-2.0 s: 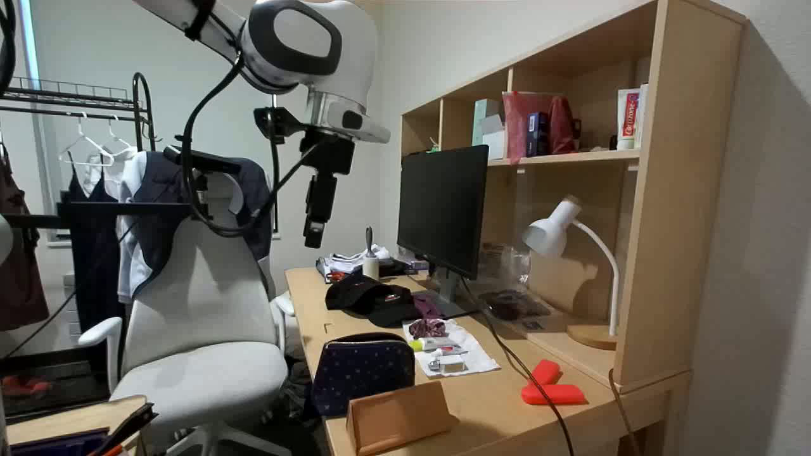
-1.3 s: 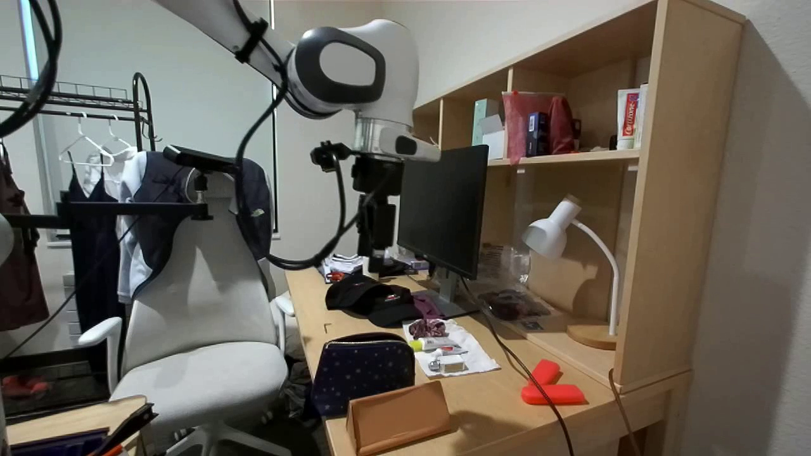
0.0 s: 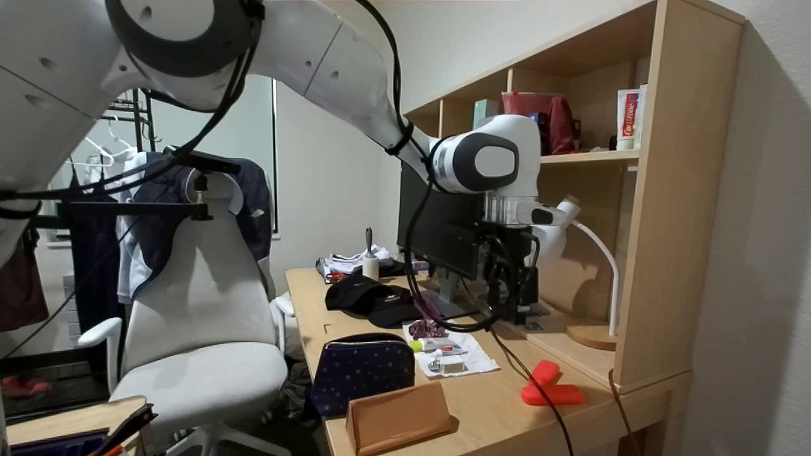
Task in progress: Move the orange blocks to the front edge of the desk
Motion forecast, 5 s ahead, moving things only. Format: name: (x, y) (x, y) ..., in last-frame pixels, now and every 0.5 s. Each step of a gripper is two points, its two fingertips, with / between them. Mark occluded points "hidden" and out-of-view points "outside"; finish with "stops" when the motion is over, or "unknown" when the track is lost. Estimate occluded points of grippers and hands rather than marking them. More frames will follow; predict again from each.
gripper: (519, 323)/(496, 306) (523, 344)/(507, 321) (553, 370)/(536, 344) (561, 386)/(541, 359) (562, 401)/(542, 372) (560, 411)/(540, 381) (552, 413)/(533, 383) (546, 409)/(524, 380) (536, 414)/(514, 384) (537, 419)/(513, 388) (541, 419)/(525, 400)

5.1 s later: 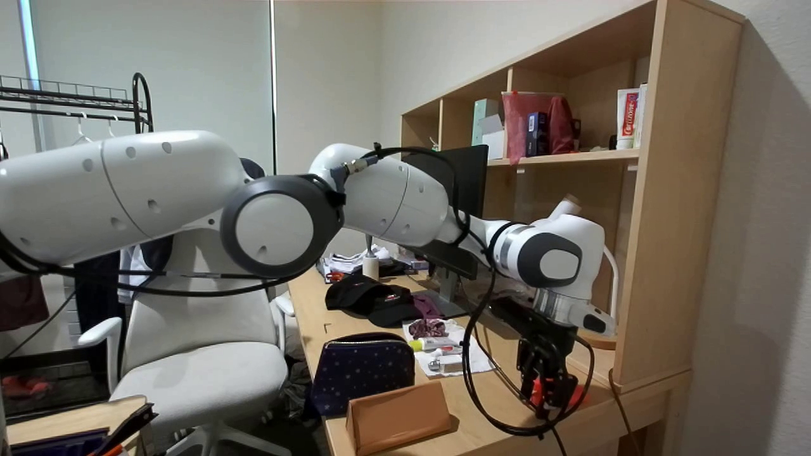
long orange block: (558, 395) (560, 398) (560, 398) (560, 398) (560, 395) (574, 349) (567, 287) (554, 258) (550, 257) (555, 259) (526, 262)
gripper: (541, 419)/(526, 401) (547, 414)/(521, 387) (557, 406)/(525, 380) (554, 410)/(529, 391) (550, 407)/(536, 396) (567, 364)/(551, 355) (559, 293)/(543, 287) (541, 264)/(526, 260) (539, 265)/(525, 261) (542, 267)/(527, 263) (511, 268)/(497, 262)

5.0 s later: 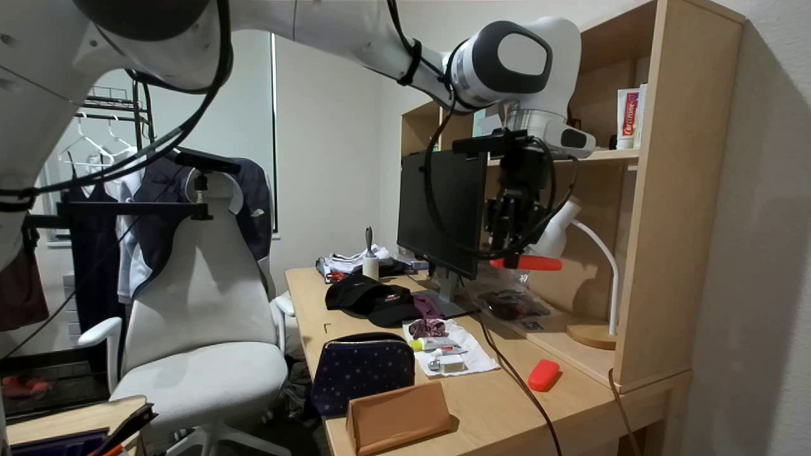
long orange block: (526, 262) (466, 275) (451, 273) (391, 272) (345, 276) (341, 291) (327, 324) (319, 354) (318, 370) (319, 375) (321, 378)
gripper: (511, 268)/(497, 262) (451, 279)/(438, 272) (440, 276)/(427, 269) (376, 274)/(365, 268) (334, 277)/(324, 270) (329, 291)/(321, 284) (311, 326)/(306, 319) (302, 361)/(300, 354) (301, 379)/(298, 371) (304, 381)/(301, 373) (307, 384)/(304, 373)

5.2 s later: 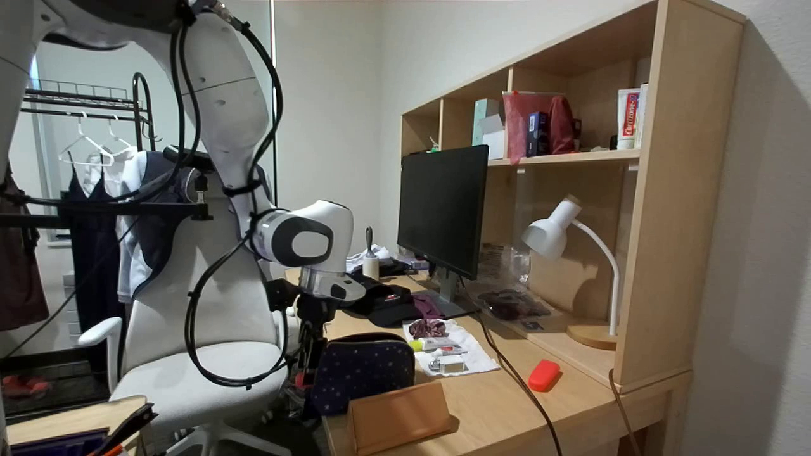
gripper: (308, 383)/(303, 369) (299, 355)/(289, 339) (317, 284)/(303, 279) (365, 268)/(347, 263) (372, 268)/(354, 262) (401, 264)/(378, 258) (481, 288)/(447, 282) (507, 301)/(471, 295) (509, 318)/(472, 310) (530, 356)/(490, 346) (541, 375)/(502, 362)

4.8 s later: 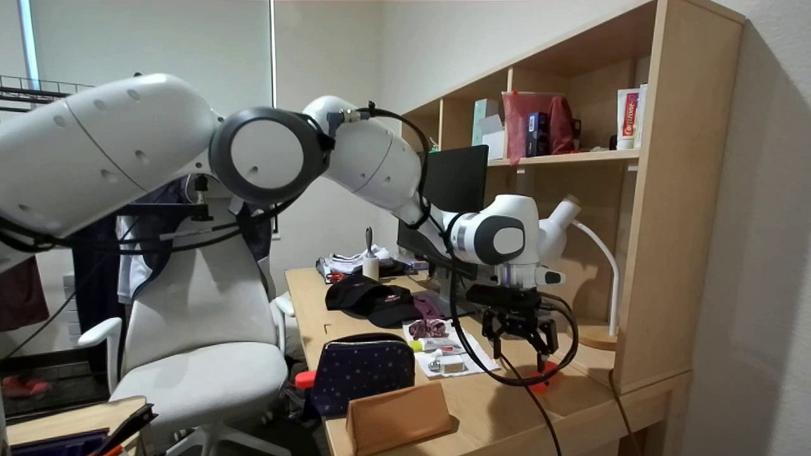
gripper: (539, 369)/(499, 357) (535, 381)/(504, 368) (528, 379)/(516, 374) (534, 376)/(519, 370) (544, 375)/(511, 361) (555, 367)/(515, 351) (556, 375)/(518, 359) (554, 385)/(515, 368) (551, 388)/(512, 372) (536, 387)/(515, 379) (536, 383)/(519, 376)

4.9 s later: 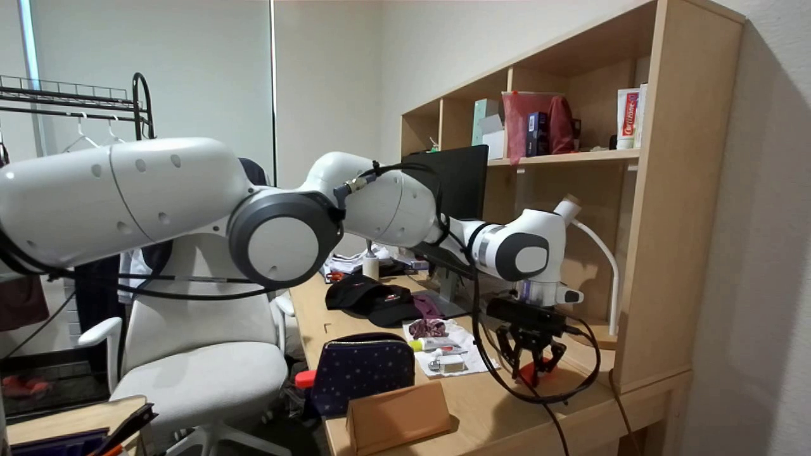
long orange block: (536, 371) (556, 329) (551, 277) (546, 254) (547, 256) (539, 255) (496, 259) (424, 276) (423, 277) (405, 287) (367, 296)
gripper: (534, 385)/(517, 378) (551, 343)/(533, 337) (543, 282)/(526, 277) (536, 262)/(521, 258) (537, 264)/(521, 260) (527, 261)/(512, 258) (486, 265)/(472, 260) (411, 280)/(397, 274) (411, 281)/(398, 275) (392, 288)/(380, 282) (336, 304)/(329, 298)

